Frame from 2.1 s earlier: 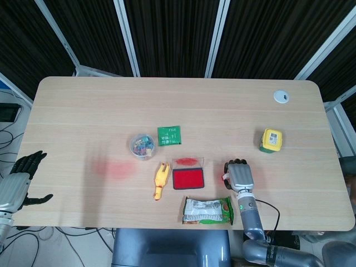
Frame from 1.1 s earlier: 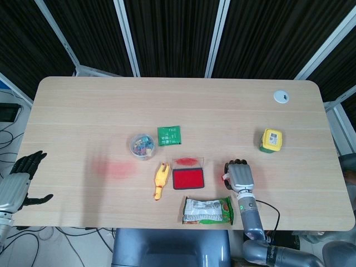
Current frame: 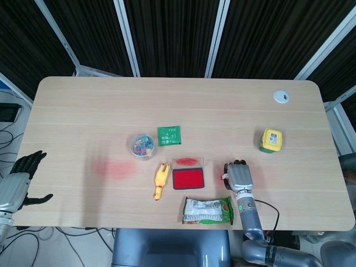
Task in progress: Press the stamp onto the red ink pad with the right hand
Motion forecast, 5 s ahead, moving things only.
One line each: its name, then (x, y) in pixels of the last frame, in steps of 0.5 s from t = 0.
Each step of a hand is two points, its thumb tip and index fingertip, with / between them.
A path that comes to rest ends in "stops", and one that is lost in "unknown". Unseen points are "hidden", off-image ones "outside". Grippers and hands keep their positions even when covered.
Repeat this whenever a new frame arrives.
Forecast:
small white and red stamp: (226, 176) (225, 175) (218, 174) (203, 174) (191, 178) (187, 180) (184, 180) (184, 179) (184, 178) stops
right robot hand: (225, 179)/(226, 172) (224, 177)/(225, 171) (217, 176)/(217, 170) (202, 177)/(202, 170) (190, 181)/(190, 174) (187, 183)/(186, 176) (184, 183)/(183, 176) (183, 182)/(182, 175) (183, 181)/(182, 174) stops

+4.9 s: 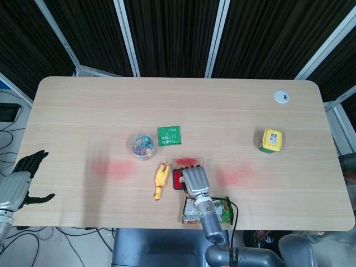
small white and red stamp: (184, 179) (194, 172) (213, 170) (217, 171) (219, 171) (221, 171) stops
right robot hand: (184, 182)/(183, 175) (193, 176)/(193, 169) (212, 174)/(213, 166) (216, 174)/(217, 167) (218, 174)/(219, 167) (220, 174)/(221, 167) (221, 175)/(222, 168) stops

